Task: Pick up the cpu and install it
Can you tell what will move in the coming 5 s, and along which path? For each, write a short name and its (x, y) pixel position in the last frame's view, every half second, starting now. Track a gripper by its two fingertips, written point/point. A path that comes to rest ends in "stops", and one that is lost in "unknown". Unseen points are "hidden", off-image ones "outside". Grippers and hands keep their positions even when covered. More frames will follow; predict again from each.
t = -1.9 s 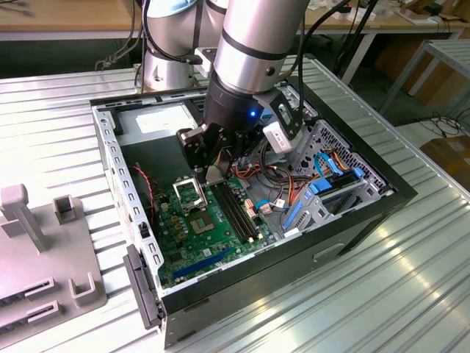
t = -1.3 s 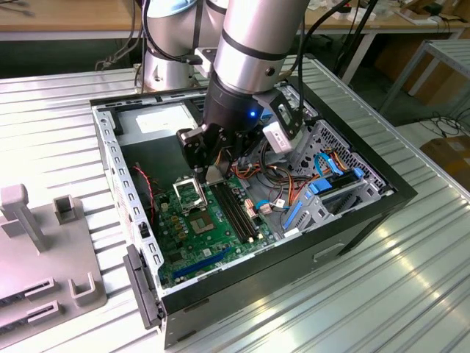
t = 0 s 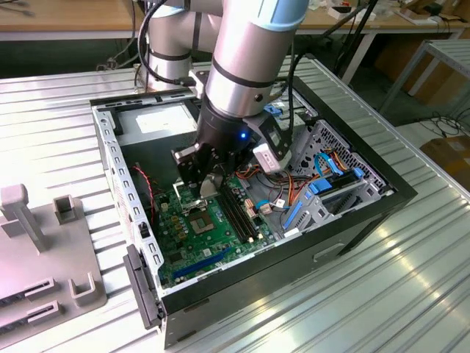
silver square CPU: (208, 188) (207, 192) (207, 197) (206, 201) (206, 207) (204, 215) (203, 220) stops
gripper: (215, 187)/(196, 193) (215, 192)/(195, 197) (214, 196)/(194, 201) (213, 201)/(194, 206) (213, 206)/(194, 212) (211, 218)/(192, 223) stops

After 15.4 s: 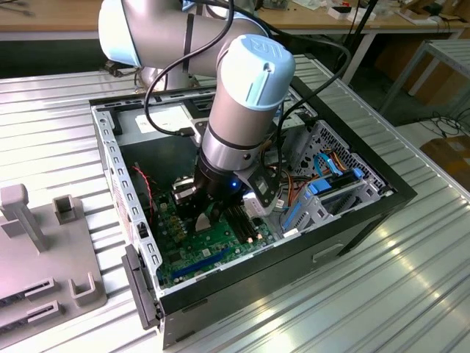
gripper: (213, 219)/(192, 225) (214, 219)/(192, 225) (214, 219)/(192, 225) (214, 218)/(192, 225) (215, 213)/(193, 219) (210, 214)/(198, 218) (202, 216)/(202, 216) stops

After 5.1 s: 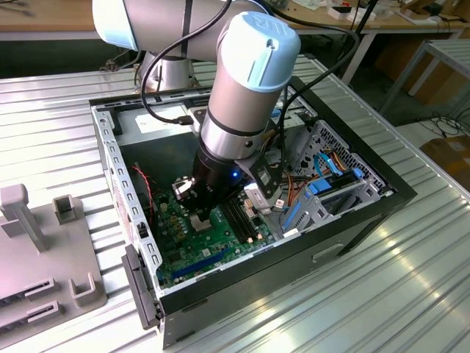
gripper: (202, 216)/(202, 217) (205, 216)/(204, 216) (205, 214)/(205, 214) (205, 208)/(205, 208) (211, 203)/(210, 203) (212, 200)/(212, 200) (217, 198)/(216, 198) (219, 197)/(219, 197) stops

